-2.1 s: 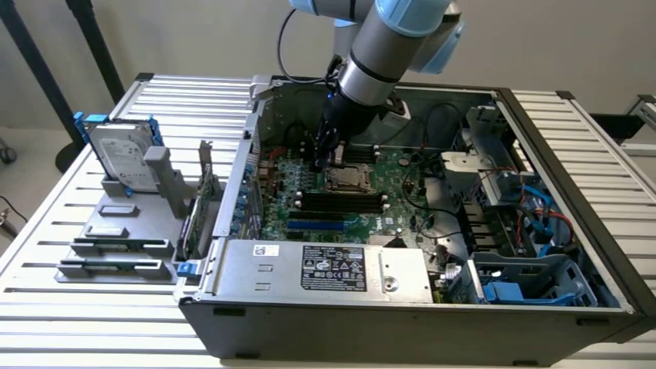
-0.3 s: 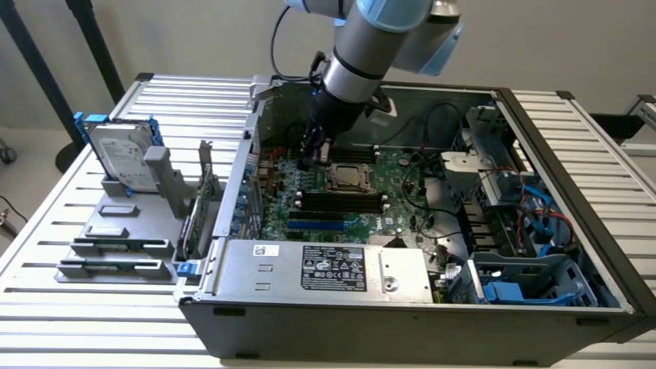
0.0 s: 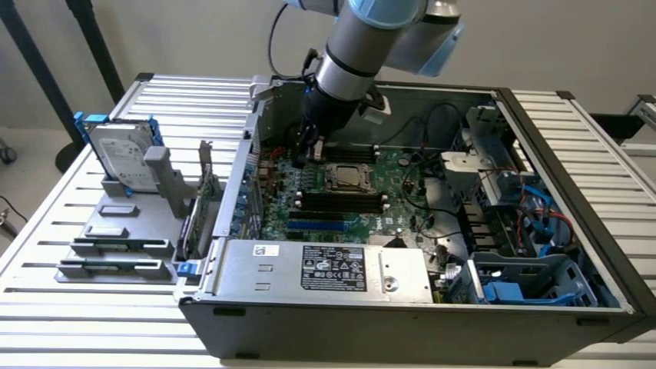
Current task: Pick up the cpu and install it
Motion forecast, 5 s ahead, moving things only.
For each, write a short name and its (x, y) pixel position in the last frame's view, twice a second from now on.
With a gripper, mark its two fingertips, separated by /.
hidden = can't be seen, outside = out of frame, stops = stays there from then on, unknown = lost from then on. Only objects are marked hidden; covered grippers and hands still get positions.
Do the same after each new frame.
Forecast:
gripper: (299, 169)/(299, 168) (296, 163)/(296, 163) (296, 161)/(296, 160) (297, 159)/(297, 159) (295, 158)/(295, 158) (296, 157)/(296, 157) (297, 155)/(297, 155) (298, 153)/(298, 153) (300, 150)/(300, 150) (301, 148)/(301, 148) (302, 146)/(303, 146)

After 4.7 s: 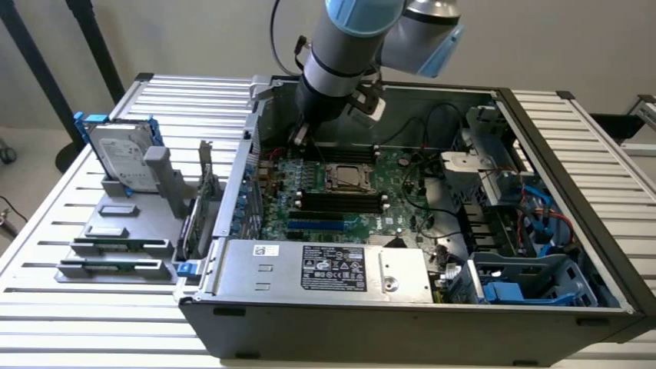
metal CPU socket lever: (318, 152) (318, 151) (318, 151) (319, 151) (319, 150) (320, 149) (322, 149) (324, 148) (326, 148) (329, 148) (332, 150)
gripper: (302, 147)/(302, 147) (303, 145)/(303, 144) (302, 141)/(302, 141) (303, 139)/(303, 139) (305, 139)/(305, 139) (307, 137)/(307, 136) (309, 135)/(310, 134) (314, 135)/(314, 135) (318, 135)/(319, 135) (324, 135)/(324, 135) (328, 135)/(328, 135)

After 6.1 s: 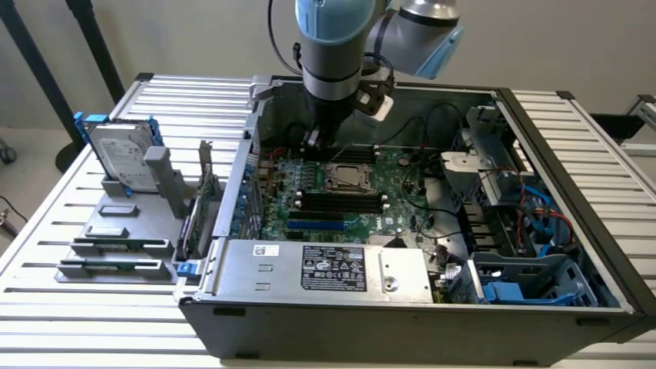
gripper: (329, 144)/(329, 144) (329, 149)/(329, 148) (330, 153)/(331, 153) (331, 156)/(331, 155) stops

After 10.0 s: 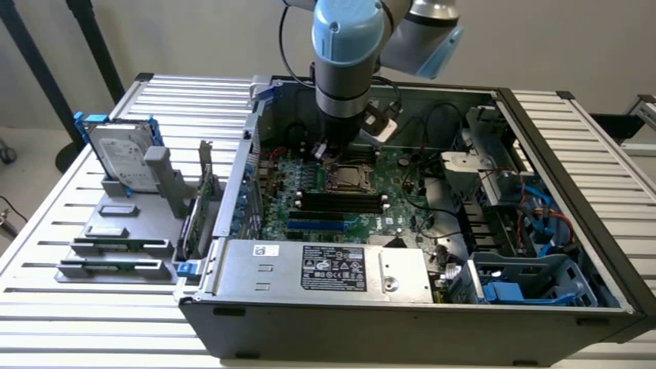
gripper: (338, 161)/(338, 161) (339, 162)/(340, 162) (341, 162)/(341, 162) (343, 162)/(343, 162) (345, 163)/(345, 162) (348, 163)/(348, 163) (350, 164)/(350, 163) stops

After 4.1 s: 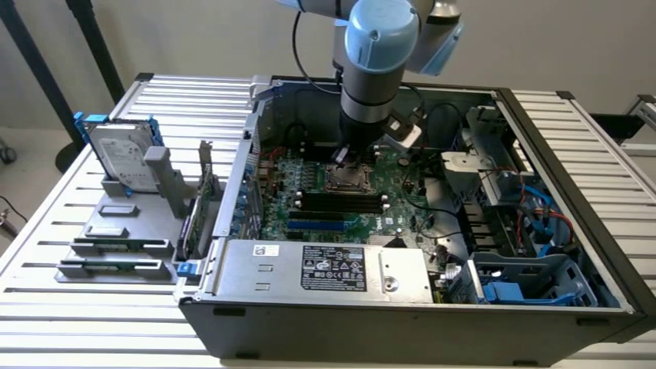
gripper: (355, 165)/(355, 165) (355, 165)/(355, 165) (355, 164)/(355, 164) (355, 162)/(355, 161) (355, 164)/(355, 163) (354, 168)/(354, 167) (352, 171)/(353, 171) (349, 174)/(349, 174) (346, 176)/(346, 176) (344, 177)/(344, 176) (339, 177)/(339, 177)

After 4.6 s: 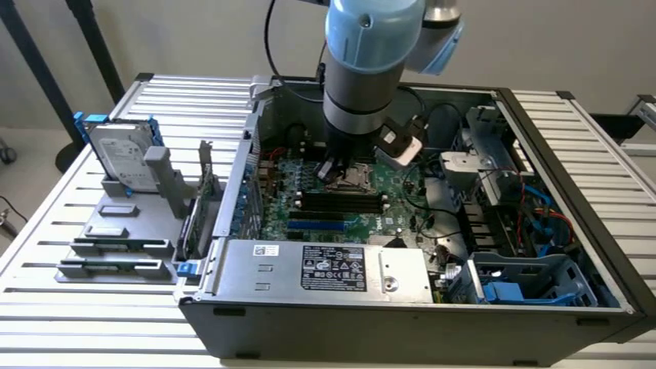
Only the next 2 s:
gripper: (343, 177)/(343, 176) (338, 177)/(338, 177) (332, 177)/(333, 176) stops

